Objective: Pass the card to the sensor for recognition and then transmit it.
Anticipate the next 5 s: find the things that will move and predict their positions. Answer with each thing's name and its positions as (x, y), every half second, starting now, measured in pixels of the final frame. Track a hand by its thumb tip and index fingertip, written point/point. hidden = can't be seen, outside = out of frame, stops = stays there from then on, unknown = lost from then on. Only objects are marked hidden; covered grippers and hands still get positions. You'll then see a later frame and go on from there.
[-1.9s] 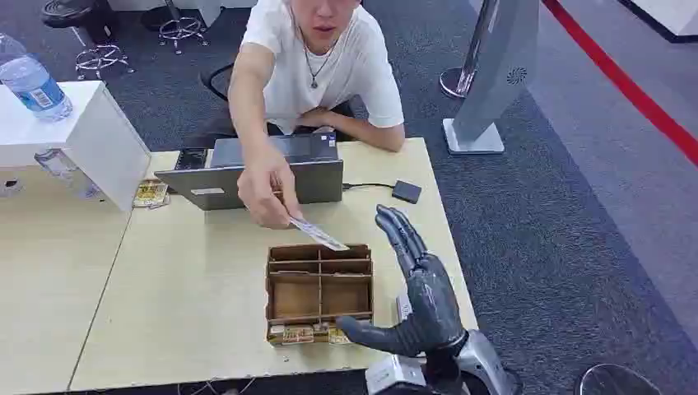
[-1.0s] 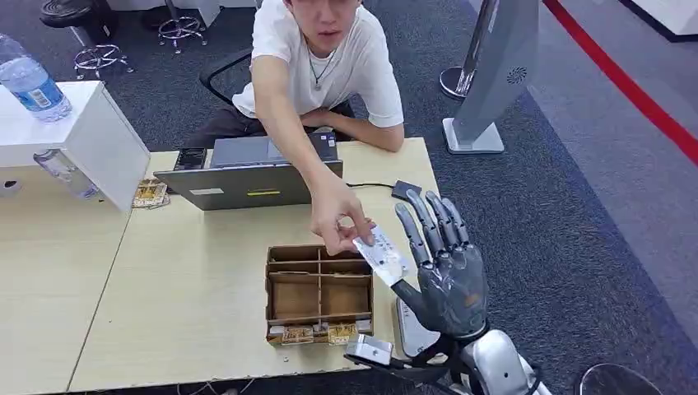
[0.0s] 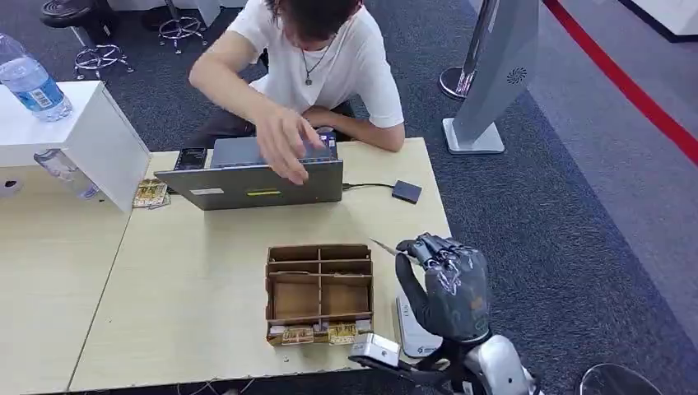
white ID card: (396, 252) (397, 278) (398, 299) (403, 313) (414, 315) (426, 316) (435, 319) (437, 321) (434, 319) (431, 299) (429, 275)
robot hand: (400, 254)/(399, 245) (406, 276)/(407, 264) (411, 295)/(412, 282) (415, 309)/(417, 296) (425, 312)/(427, 300) (434, 314)/(436, 303) (441, 317)/(444, 306) (443, 319)/(446, 306) (441, 315)/(445, 302) (439, 296)/(443, 282) (439, 273)/(441, 260)
human hand on the left: (302, 156)/(323, 146) (243, 141)/(238, 140) (230, 132)/(217, 135) (244, 127)/(235, 132) (246, 128)/(235, 134) (249, 130)/(236, 136) (250, 131)/(236, 138) (245, 134)/(231, 139) stops
human hand on the right: (306, 111)/(299, 119) (299, 116)/(292, 123) (297, 117)/(289, 124) (297, 116)/(290, 123) (296, 115)/(290, 124) (296, 115)/(290, 124) (296, 115)/(290, 124) (296, 114)/(290, 124) (295, 115)/(289, 124) (289, 111)/(284, 121) (306, 132)/(305, 144)

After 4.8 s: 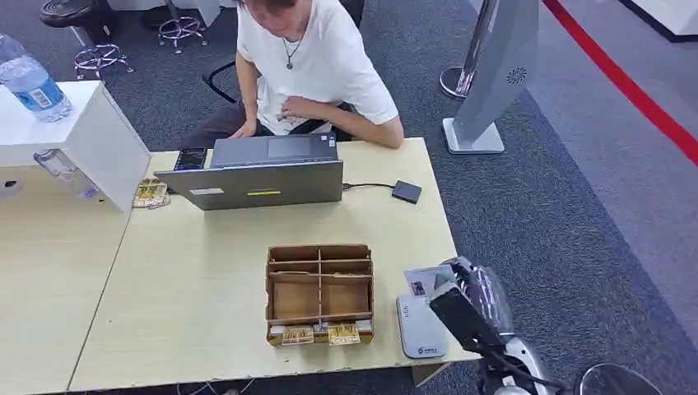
white ID card: (431, 280) (426, 266) (422, 251) (416, 236) (411, 225) hidden hidden hidden hidden hidden hidden
robot hand: (440, 279)/(443, 265) (437, 264)/(439, 251) (432, 250)/(433, 238) (417, 240)/(420, 222) (396, 253)/(402, 206) (380, 282)/(378, 223) (364, 312)/(354, 240) (352, 319)/(334, 249) (343, 322)/(318, 254) (344, 314)/(320, 245) (345, 315)/(320, 245)
human hand on the left: (245, 135)/(231, 140) (247, 135)/(232, 139) (248, 134)/(233, 139) (248, 134)/(234, 139) (249, 134)/(235, 139) (245, 135)/(231, 139) (241, 135)/(228, 139) (219, 152)/(195, 155) (201, 165)/(169, 168) stops
human hand on the right: (284, 106)/(278, 118) (341, 172)/(345, 182) (385, 219)/(394, 234) (389, 215)/(392, 244) (372, 206)/(380, 217) (324, 155)/(328, 166) (276, 105)/(276, 115) (285, 106)/(285, 117) stops

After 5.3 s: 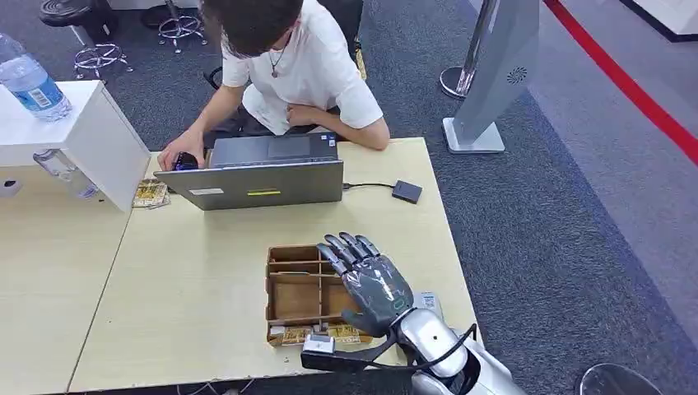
white ID card: hidden hidden hidden hidden (280, 82) (351, 121) (374, 183) (380, 213) (371, 221) (367, 223) (376, 209)
gold patterned card: hidden hidden hidden hidden hidden hidden hidden hidden hidden (338, 264) (332, 238)
robot hand: (345, 314)/(320, 245) (323, 321)/(317, 248) (311, 320)/(308, 251) (315, 311)/(311, 239) (329, 306)/(313, 240) (338, 300)/(321, 241) (344, 290)/(333, 244) (352, 282)/(346, 248) (354, 277)/(350, 252) (352, 270)/(348, 253) (351, 250)/(350, 236)
human hand on the left: (202, 165)/(168, 168) (194, 153)/(165, 158) (232, 136)/(216, 139) (240, 135)/(226, 140) stops
human hand on the right: (288, 107)/(288, 119) (288, 107)/(288, 119) (280, 101)/(279, 116) (282, 100)/(279, 111) (273, 81)/(268, 96) (334, 108)/(321, 126) (360, 179)/(342, 183) (368, 215)/(352, 216) (361, 224)/(349, 228) (359, 223)/(347, 230) (367, 201)/(352, 209)

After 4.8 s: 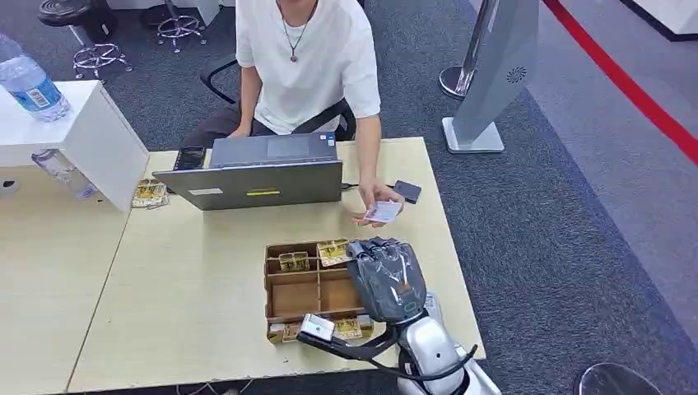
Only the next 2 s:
white ID card: (383, 212) (365, 204) (348, 178) hidden hidden
gold patterned card: (334, 252) (328, 217) (335, 190) hidden hidden
robot hand: (351, 262)/(350, 248) (350, 231)/(349, 218) (348, 208)/(349, 193) (359, 265)/(365, 210) (368, 310)/(378, 224)
human hand on the right: (371, 207)/(353, 215) (361, 191)/(349, 201) (338, 182)/(328, 164) (300, 139)/(300, 136) (269, 105)/(277, 113)

